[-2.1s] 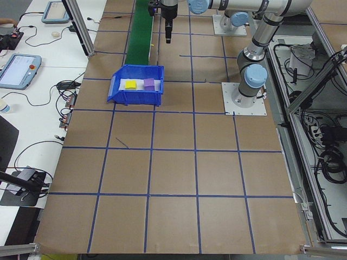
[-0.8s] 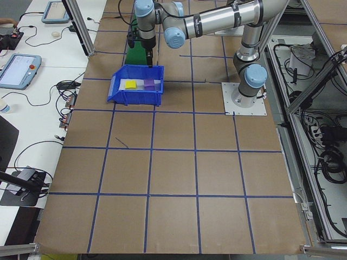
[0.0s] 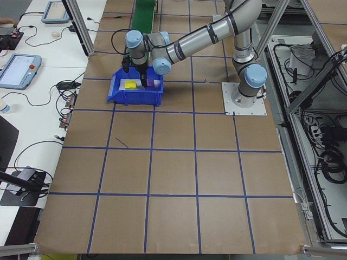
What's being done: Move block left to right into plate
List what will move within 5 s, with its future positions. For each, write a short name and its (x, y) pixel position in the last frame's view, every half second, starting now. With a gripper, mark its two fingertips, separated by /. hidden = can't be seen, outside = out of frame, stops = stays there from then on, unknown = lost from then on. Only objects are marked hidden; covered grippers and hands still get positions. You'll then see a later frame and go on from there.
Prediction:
purple block: (149, 84) (149, 84) (146, 74) (142, 61) (139, 54) (137, 56) (137, 54) hidden hidden hidden hidden
robot's left gripper: (145, 86)/(145, 75) (147, 88)/(147, 84) (144, 83)/(143, 78) (137, 65)/(137, 60) (135, 55)/(136, 50) (132, 58)/(135, 48) (133, 56)/(135, 45) (129, 59)/(130, 48) (127, 80)/(127, 69) (130, 89)/(129, 79) (131, 89)/(131, 85)
robot's right gripper: outside outside outside outside outside outside (161, 7)/(159, 1) (148, 20)/(147, 17) (142, 27)/(141, 24) stops

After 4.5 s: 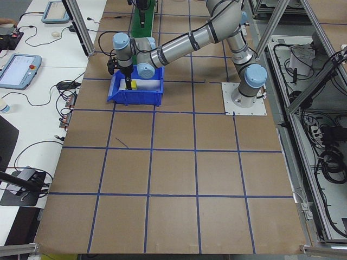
yellow block: (131, 85) (129, 79) (128, 73) (133, 55) (135, 48) (135, 49) (135, 53) (136, 56) (139, 57) (140, 54) (140, 51)
robot's left gripper: (130, 89)/(129, 79) (131, 89)/(131, 85) (128, 79)/(128, 74) (134, 56)/(134, 51) (136, 51)/(137, 46) (136, 52)/(136, 47) (135, 57)/(136, 52) (136, 60)/(137, 53) (139, 62)/(140, 53) (143, 50)/(145, 40) (157, 44)/(157, 33)
robot's right gripper: (142, 28)/(142, 24) (143, 28)/(142, 25) (142, 28)/(143, 24) (141, 28)/(143, 24) (141, 28)/(144, 25) (142, 28)/(144, 25) (142, 30)/(143, 28) (140, 24)/(140, 21) outside outside outside

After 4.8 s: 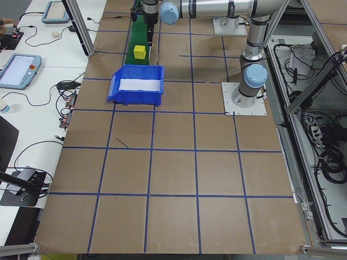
yellow block: (140, 52) (140, 49) (141, 46) (141, 43) (141, 40) (142, 37) (142, 34) (143, 31) (143, 28) (144, 25) (144, 22)
robot's left gripper: (150, 45)/(151, 35) (164, 41)/(164, 31) stops
robot's right gripper: outside outside outside outside (149, 1)/outside (145, 8)/(145, 4) (140, 10)/(142, 7) (140, 12)/(142, 10) (142, 15)/(144, 13) stops

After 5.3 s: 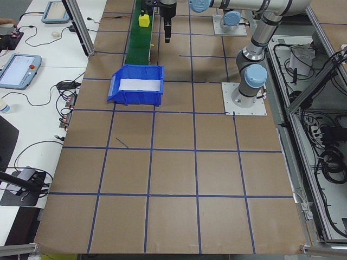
yellow block: (144, 21) (145, 16) (145, 12) (145, 10) hidden hidden hidden hidden hidden hidden hidden
robot's right gripper: (142, 16)/(144, 14) (143, 18)/(144, 16) (145, 17)/(145, 16) (149, 3)/(148, 1) outside outside outside outside outside outside outside

